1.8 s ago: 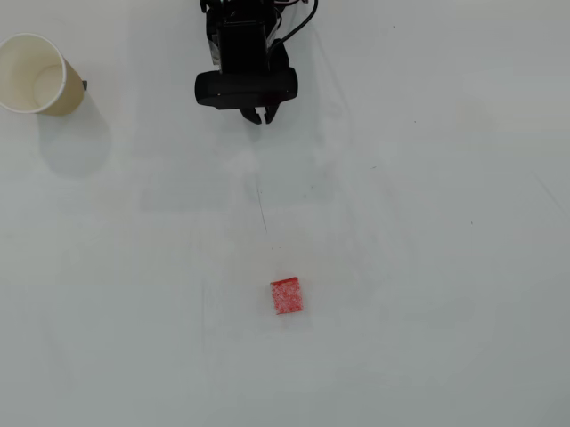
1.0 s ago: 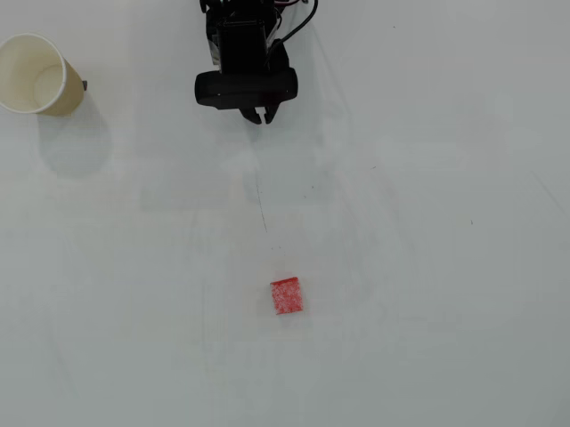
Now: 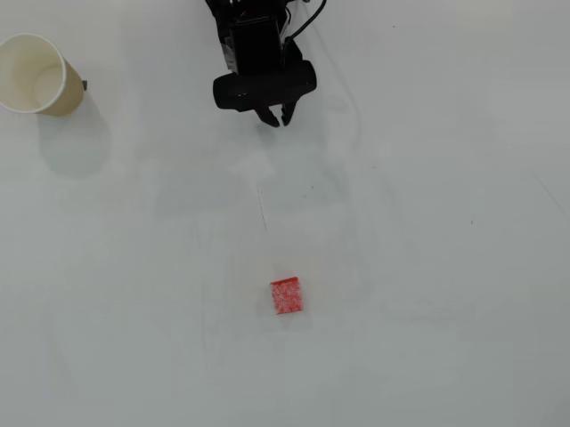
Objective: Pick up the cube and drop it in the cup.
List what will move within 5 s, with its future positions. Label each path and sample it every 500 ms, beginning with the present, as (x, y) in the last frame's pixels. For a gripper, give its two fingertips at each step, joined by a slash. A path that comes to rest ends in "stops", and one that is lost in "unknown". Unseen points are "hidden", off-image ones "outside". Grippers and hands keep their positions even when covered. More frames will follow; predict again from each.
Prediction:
gripper: (282, 125)/(282, 125) (277, 163)/(277, 163) (277, 177)/(277, 177) (278, 179)/(238, 186) (277, 173)/(202, 186) (281, 172)/(204, 184) (296, 172)/(222, 190) (307, 202)/(234, 220) (315, 242)/(244, 260) (308, 264)/(240, 279) (299, 281)/(231, 294)

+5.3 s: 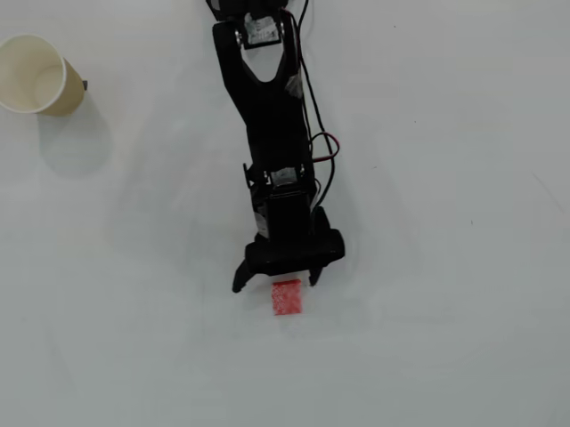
red cube: (286, 297) (286, 297) (285, 297) (283, 298) (280, 298) (280, 298) (276, 282) (273, 266) (266, 246) (241, 212) (200, 185)
gripper: (313, 288)/(244, 303) (317, 294)/(250, 310) (310, 307)/(242, 321) (298, 308)/(229, 320) (296, 307)/(228, 318) (295, 310)/(259, 316) (291, 314)/(267, 318) (290, 300)/(266, 303) (286, 269)/(260, 272) (262, 238)/(234, 240) (213, 215)/(186, 211)

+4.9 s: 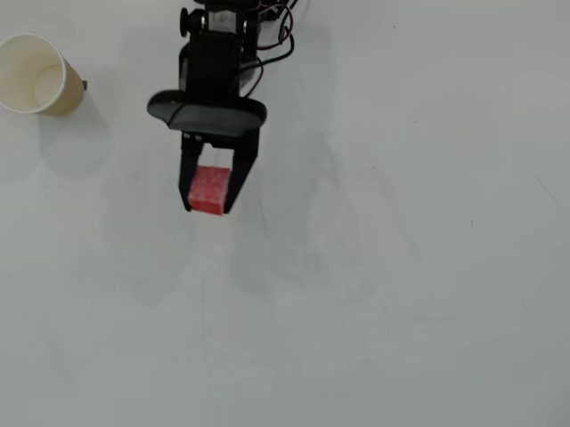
red cube: (209, 190) (164, 162) (123, 134) (85, 106) (54, 73) (43, 50) (57, 54) (58, 58) (45, 63) (33, 69) (26, 72)
gripper: (223, 221)/(196, 218) (168, 195)/(141, 187) (124, 171)/(99, 158) (78, 142)/(57, 124) (42, 107)/(24, 86) (26, 80)/(12, 59) (51, 82)/(39, 62) (59, 83)/(47, 64) (19, 93)/(6, 73) (24, 99)/(11, 80) (25, 100)/(12, 81)

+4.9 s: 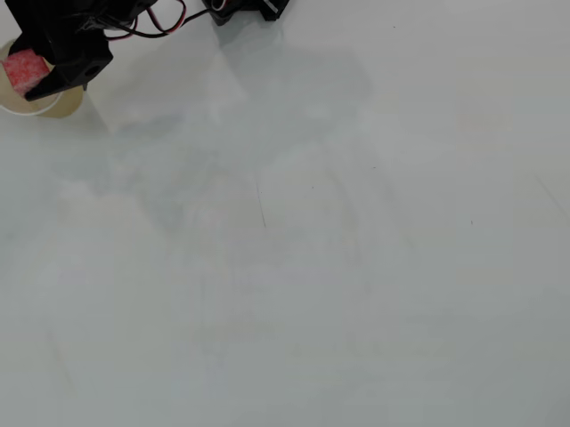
red cube: (26, 73) (28, 69) (23, 60) (28, 66) (33, 75) (40, 88) stops
gripper: (21, 101)/(9, 81) (23, 95)/(11, 76) (18, 84)/(7, 65) (20, 85)/(9, 67) (29, 101)/(18, 83) (31, 98)/outside (34, 92)/outside (26, 99)/(6, 68) (22, 101)/(22, 100) (70, 179)/(70, 179) (216, 193)/(216, 193)

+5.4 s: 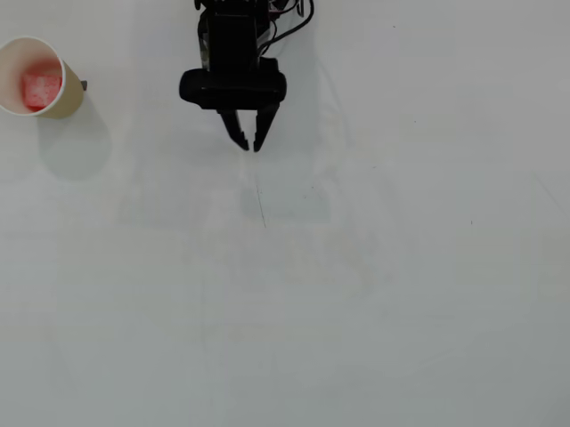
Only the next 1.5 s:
gripper: (253, 155)/(253, 155) (258, 123)/(258, 123) (262, 112)/(262, 112) (261, 112)/(261, 112)

